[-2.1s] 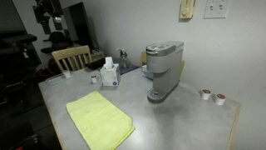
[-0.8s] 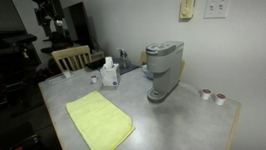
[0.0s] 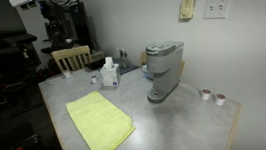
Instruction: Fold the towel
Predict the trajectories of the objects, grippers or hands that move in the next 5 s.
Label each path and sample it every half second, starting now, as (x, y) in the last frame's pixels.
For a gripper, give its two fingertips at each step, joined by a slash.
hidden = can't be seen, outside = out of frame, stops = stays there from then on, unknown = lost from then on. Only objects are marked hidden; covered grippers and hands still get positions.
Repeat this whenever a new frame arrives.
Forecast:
gripper: (70, 48)/(59, 48) (70, 58)/(61, 56) (73, 67)/(65, 63) (74, 73)/(67, 68) (75, 80)/(69, 74) (77, 80)/(71, 74) (80, 84)/(73, 79) (79, 84)/(73, 79) (78, 88)/(71, 83) (77, 92)/(70, 87) (77, 92)/(70, 87)

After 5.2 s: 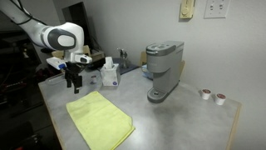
gripper: (77, 93)/(70, 87) (77, 99)/(70, 94) (77, 101)/(70, 95) (77, 101)/(71, 95) (77, 101)/(72, 95) (79, 103)/(73, 97) (79, 105)/(75, 100) (78, 102)/(77, 101) (78, 102)/(78, 102) (78, 100)/(77, 100) (76, 100)/(76, 100)

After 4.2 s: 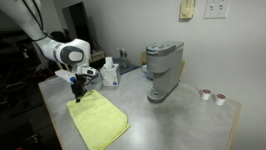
yellow towel: (97, 119) (97, 119) (98, 119) (99, 120) (99, 121) (99, 122) (100, 123) (102, 125) (102, 128) (102, 130) (102, 131)
gripper: (78, 101)/(78, 101) (77, 99)/(77, 99) (76, 101)/(75, 101) (79, 102)/(78, 102) (81, 102)/(80, 102) (79, 102)/(78, 102) (81, 111)/(80, 111) (87, 120)/(85, 119) (93, 123)/(87, 122) (102, 125)/(84, 120) (112, 124)/(87, 115)

